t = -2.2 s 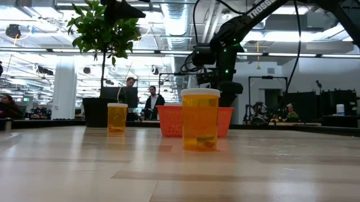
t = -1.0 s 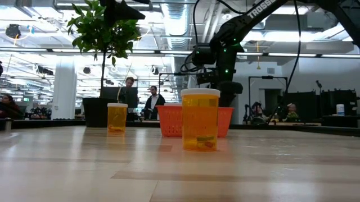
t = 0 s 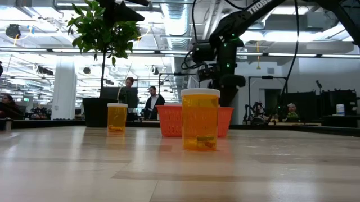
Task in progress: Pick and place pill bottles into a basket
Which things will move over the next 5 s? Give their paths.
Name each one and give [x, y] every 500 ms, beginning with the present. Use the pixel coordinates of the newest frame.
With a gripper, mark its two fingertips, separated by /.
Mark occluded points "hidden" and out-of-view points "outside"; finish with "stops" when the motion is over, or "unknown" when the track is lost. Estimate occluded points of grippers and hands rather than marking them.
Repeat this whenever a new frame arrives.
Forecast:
amber pill bottle with white cap: hidden hidden hidden [213, 94] [212, 92] [206, 90] [202, 98] [200, 100] [199, 102] [199, 102] [199, 106]
robot's right gripper: [222, 113]/[218, 112] [215, 99]/[211, 99] [211, 92]/[207, 92] [216, 91]/[210, 91] [216, 88]/[209, 89] [210, 86]/[202, 87] [204, 92]/[197, 93] [203, 96]/[195, 96] [201, 98]/[193, 99] [201, 98]/[193, 99] [202, 103]/[195, 104]

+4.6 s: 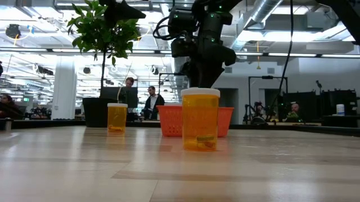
amber pill bottle with white cap: [199, 102] [200, 107] [201, 114] [201, 118] stops
robot's left gripper: [147, 16]/[149, 0] [147, 16]/[149, 0] [147, 16]/[150, 0] [147, 15]/outside [147, 15]/outside [147, 15]/outside [147, 15]/outside [148, 14]/outside [144, 20]/[144, 2] [139, 16]/outside [159, 29]/[155, 8]
robot's right gripper: [200, 98]/[193, 99] [203, 104]/[195, 104] [205, 108]/[197, 108] [207, 113]/[198, 113] [207, 113]/[199, 113] [210, 113]/[199, 113] [211, 92]/[199, 92] [227, 41]/[220, 48] outside/[254, 9] outside/[267, 3] outside

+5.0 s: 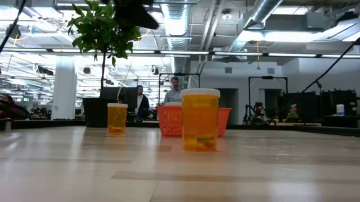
robot's left gripper: [159, 29]/[155, 8] [198, 32]/[200, 9] [224, 33]/[231, 9] [224, 32]/[237, 0] [206, 49]/[215, 27] [198, 63]/[204, 44] [199, 71]/[204, 54] [198, 88]/[203, 72] [199, 86]/[203, 70] [209, 81]/[216, 61] [205, 76]/[208, 45]
robot's right gripper: outside outside/[281, 1] outside outside outside outside outside/[280, 2] stops

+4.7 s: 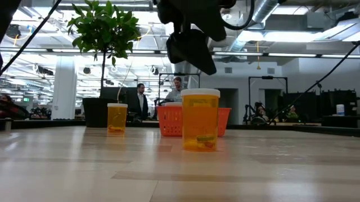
amber pill bottle with white cap: [200, 120] [200, 120] [200, 120] [200, 120] [200, 120] [200, 120] [200, 120] [200, 120] [209, 120] [216, 120] [216, 120]
robot's left gripper: [214, 75]/[222, 46] [207, 69]/[206, 36] [207, 52]/[205, 28] [207, 80]/[204, 64] [209, 79]/[209, 62] [208, 78]/[210, 63] [208, 78]/[210, 65] [204, 78]/[205, 65] [203, 96]/[202, 84] [206, 96]/[206, 84] [216, 93]/[218, 78]

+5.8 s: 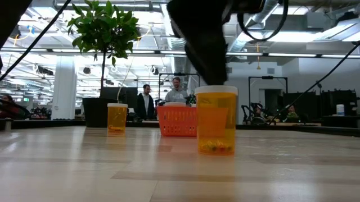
amber pill bottle with white cap: [216, 120] [216, 120] [216, 120] [217, 120] [212, 96] [208, 72] [205, 60] [203, 67] [202, 74] [201, 77] [190, 78]
robot's left gripper: [221, 95]/[223, 82] [224, 107]/[223, 96] [223, 108]/[222, 102] [223, 107]/[222, 103] [221, 106]/[222, 101] [228, 58]/[233, 49] [195, 57]/[198, 52] [202, 63]/[201, 59] [206, 70]/[203, 65] [207, 71]/[203, 67] [197, 73]/[191, 68]

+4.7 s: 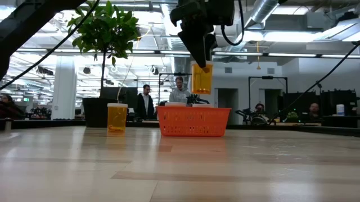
amber pill bottle with white cap: [202, 77] [182, 78] [193, 84] [200, 85] [197, 92] [195, 96] [192, 100] [193, 107] [194, 114] [195, 118] [195, 118]
robot's left gripper: [207, 71]/[203, 67] [189, 73]/[183, 68] [199, 78]/[193, 74] [206, 78]/[200, 73] [203, 86]/[198, 81] [201, 87]/[196, 83] [199, 94]/[193, 89] [200, 94]/[194, 90] [199, 98]/[191, 92] [174, 75]/[166, 68] [149, 60]/[144, 51]
robot's right gripper: outside/[280, 4] outside/[278, 5] outside/[274, 9] stops

